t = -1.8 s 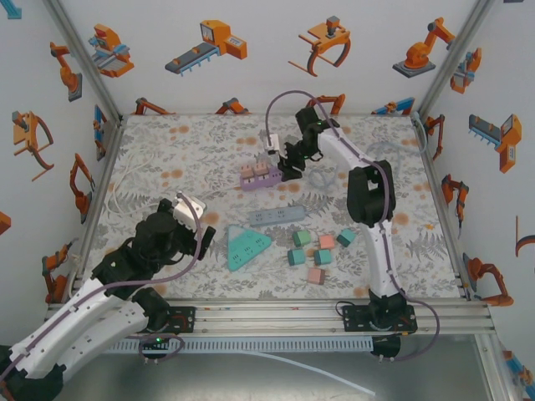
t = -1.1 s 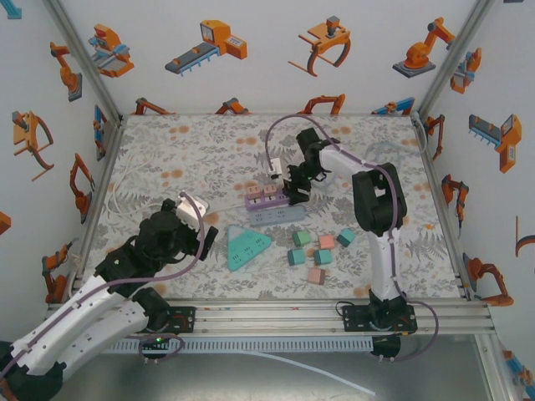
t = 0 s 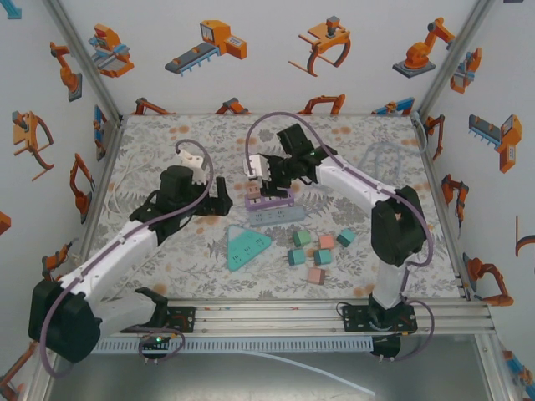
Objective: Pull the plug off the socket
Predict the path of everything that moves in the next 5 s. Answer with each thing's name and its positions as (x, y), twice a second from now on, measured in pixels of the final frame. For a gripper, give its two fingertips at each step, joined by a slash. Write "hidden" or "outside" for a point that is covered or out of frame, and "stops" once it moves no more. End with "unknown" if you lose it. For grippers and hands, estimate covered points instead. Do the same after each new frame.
pink cube plug: (270, 190) (270, 190) (270, 190) (270, 190) (270, 188) (277, 189) (297, 200) (312, 209) (316, 219) (319, 224) (320, 225)
robot's left gripper: (201, 185)/(228, 188) (215, 181)/(236, 181) (226, 184)/(241, 183) (233, 186)/(245, 185) (233, 187)/(245, 186) (232, 188)/(244, 187) (229, 173)/(241, 173) (243, 188)/(252, 198) (249, 215)/(257, 231) (251, 214)/(260, 229) (242, 203)/(254, 215)
robot's right gripper: (257, 192)/(255, 173) (257, 194)/(256, 181) (259, 193)/(258, 184) (259, 193)/(258, 185) (259, 191)/(258, 183) (259, 183)/(259, 174) (274, 177)/(280, 171) (314, 193)/(321, 194) (320, 206)/(326, 208) (319, 207)/(331, 210) (324, 195)/(337, 197)

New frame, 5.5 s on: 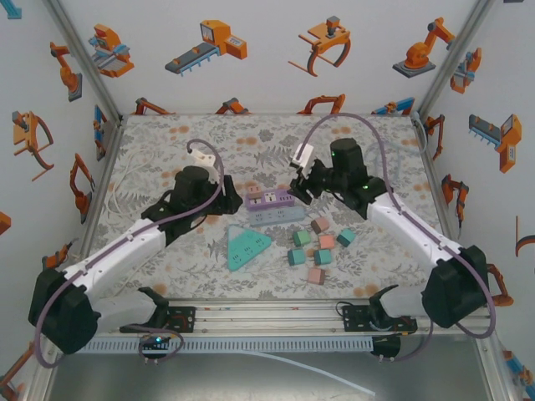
pink cube plug: (254, 192) (254, 192) (254, 192) (254, 192) (255, 190) (254, 186) (258, 180) (281, 174) (325, 185) (341, 211) (341, 216)
robot's left gripper: (223, 185)/(238, 186) (219, 174)/(233, 172) (224, 180)/(238, 177) (232, 189)/(245, 186) (232, 189)/(244, 186) (232, 189)/(245, 186) (231, 181)/(244, 179) (236, 177)/(250, 181) (246, 206)/(258, 232) (246, 213)/(258, 240) (235, 204)/(254, 227)
robot's right gripper: (283, 182)/(291, 166) (257, 184)/(257, 165) (247, 193)/(246, 178) (246, 194)/(246, 186) (246, 193)/(245, 185) (245, 191)/(245, 183) (247, 180)/(248, 171) (277, 155)/(283, 150) (348, 172)/(354, 177) (348, 200)/(351, 206) (353, 202)/(363, 214)

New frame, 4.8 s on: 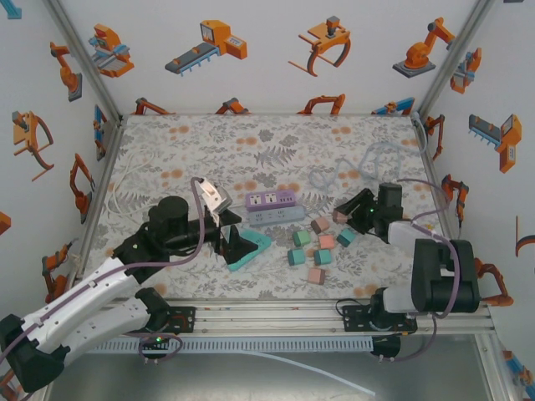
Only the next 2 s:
robot's left gripper: (241, 208)/(256, 233) (201, 194)/(231, 205) (151, 195)/(183, 195) (152, 190)/(181, 189) (146, 191)/(174, 188)
robot's right gripper: (349, 201)/(356, 211) (367, 189)/(385, 203) (370, 184)/(395, 191) (362, 190)/(390, 195) (363, 184)/(391, 189)

